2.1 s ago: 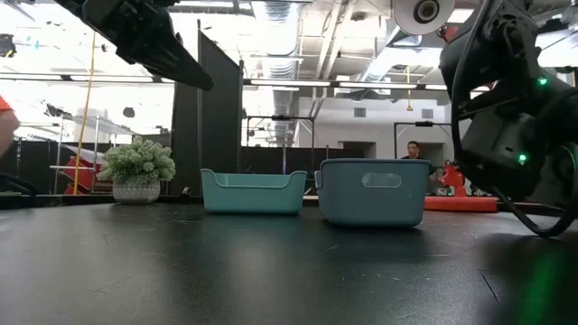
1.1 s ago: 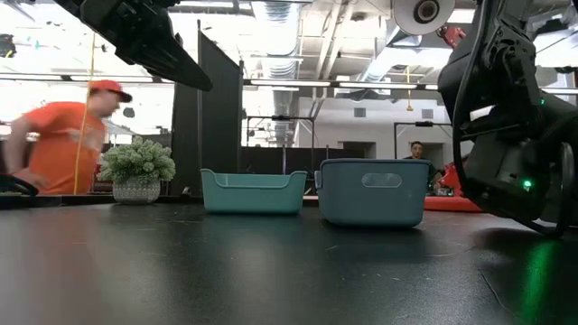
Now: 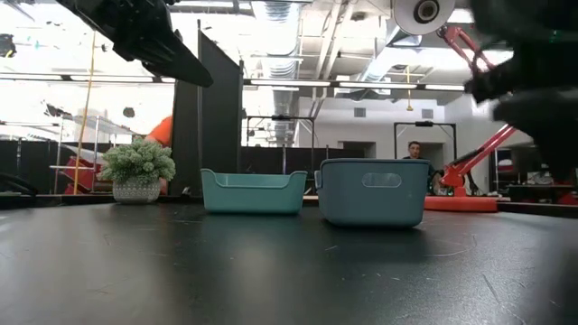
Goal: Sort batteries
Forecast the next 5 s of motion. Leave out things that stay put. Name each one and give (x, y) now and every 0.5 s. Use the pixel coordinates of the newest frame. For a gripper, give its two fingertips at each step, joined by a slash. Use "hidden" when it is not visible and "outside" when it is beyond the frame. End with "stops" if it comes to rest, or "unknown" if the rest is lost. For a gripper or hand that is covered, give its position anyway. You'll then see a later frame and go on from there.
blue-gray plastic bin: (373, 192) (373, 192) (373, 192) (381, 189) (394, 183) (404, 180) (399, 191) stops
left gripper: (209, 86)/(211, 82) (232, 55)/(235, 51) (248, 45)/(250, 40) (252, 50)/(254, 45) (256, 53)/(258, 48) (259, 56)/(261, 51) (260, 60)/(262, 56) (257, 67)/(259, 64) (255, 73)/(257, 69) (250, 81)/(253, 77) (248, 85)/(251, 81)

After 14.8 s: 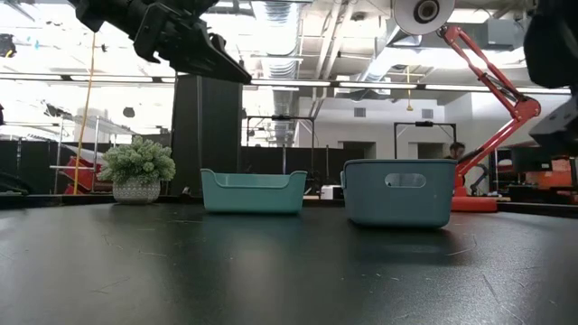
left gripper: (249, 83)/(251, 79) (249, 83)/(251, 79) (249, 83)/(251, 79) (249, 83)/(251, 79) (249, 83)/(251, 79) (249, 83)/(251, 79) (249, 83)/(251, 79) (249, 83)/(251, 80) (241, 85)/(243, 81) (217, 118)/(220, 115) (213, 174)/(217, 171)
right gripper: outside outside outside outside outside outside outside (406, 119)/(411, 122) (383, 118)/(388, 121) (373, 86)/(378, 89) (394, 75)/(398, 78)

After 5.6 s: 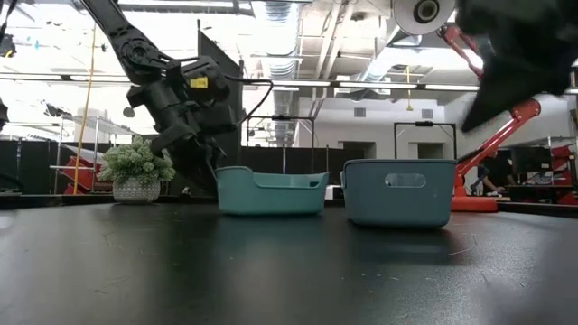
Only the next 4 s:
blue-gray plastic bin: (398, 193) (393, 193) (388, 193) (385, 193) (385, 193) (383, 193) (380, 193) (374, 193) (368, 193)
left gripper: (219, 197)/(223, 192) (223, 192)/(229, 188) (226, 186)/(233, 184) (230, 181)/(237, 178) (231, 181)/(238, 178) (236, 177)/(241, 174) (239, 171)/(244, 169) (241, 162)/(245, 159) (242, 153)/(247, 149)
right gripper: (461, 128)/(466, 132) (446, 164)/(451, 167) (436, 185)/(441, 188) (434, 184)/(439, 187) (443, 167)/(448, 171) (410, 201)/(415, 205) (385, 220)/(390, 225) (371, 219)/(377, 223) (358, 217)/(363, 221)

